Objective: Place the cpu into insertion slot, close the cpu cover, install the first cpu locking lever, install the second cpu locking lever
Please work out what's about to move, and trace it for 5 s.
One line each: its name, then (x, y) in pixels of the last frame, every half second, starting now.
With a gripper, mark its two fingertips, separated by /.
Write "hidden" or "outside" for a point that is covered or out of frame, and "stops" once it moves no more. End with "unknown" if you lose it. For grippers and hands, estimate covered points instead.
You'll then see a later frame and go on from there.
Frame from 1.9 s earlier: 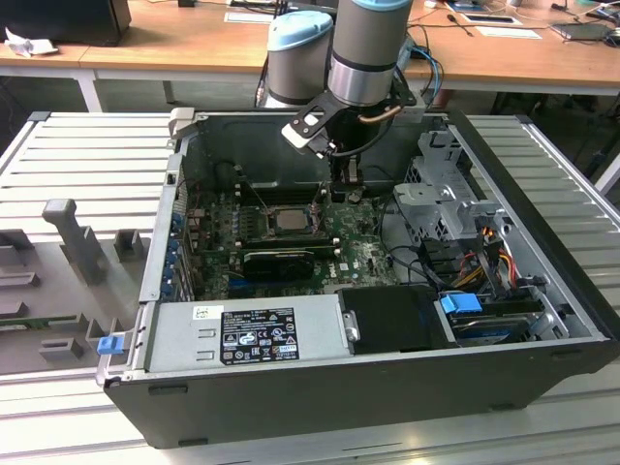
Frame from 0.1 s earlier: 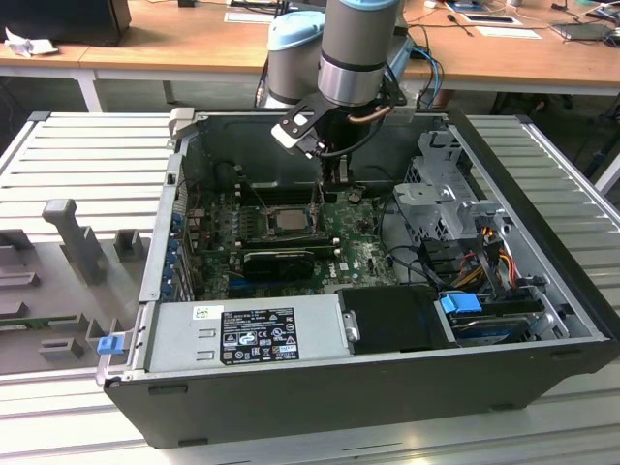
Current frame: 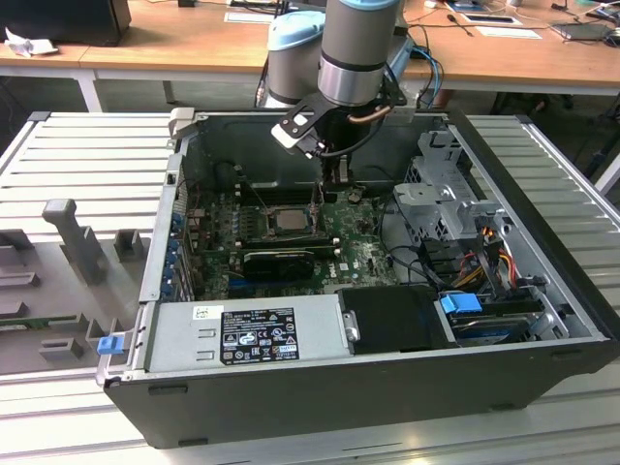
metal CPU socket cover: (315, 204) (314, 204) (306, 210) (293, 220) stops
gripper: (328, 202)/(328, 202) (327, 202)/(327, 202) (325, 202)/(325, 202) (324, 202)/(324, 202) (323, 202)/(323, 202) (318, 202)/(318, 202) (312, 205)/(312, 205) (308, 209)/(308, 209) (306, 211)/(306, 211) (302, 212)/(302, 211) (295, 212)/(295, 211)

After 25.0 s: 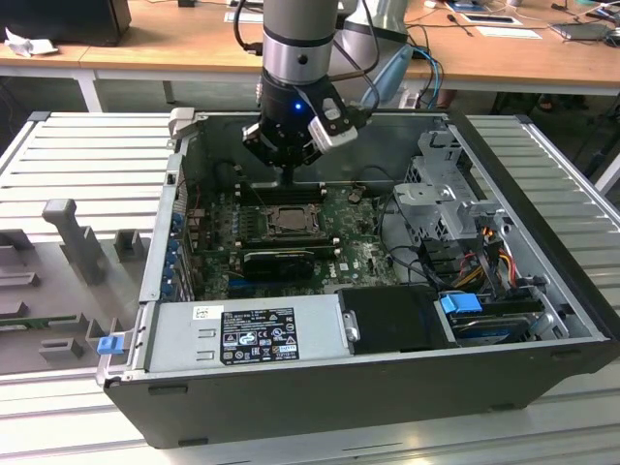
gripper: (286, 185)/(286, 185) (285, 185)/(284, 185) (279, 185)/(278, 185) (264, 185)/(264, 185) (262, 187)/(262, 187) (264, 189)/(263, 189) (257, 190)/(257, 190) (246, 191)/(245, 191) (239, 191)/(238, 191) stops

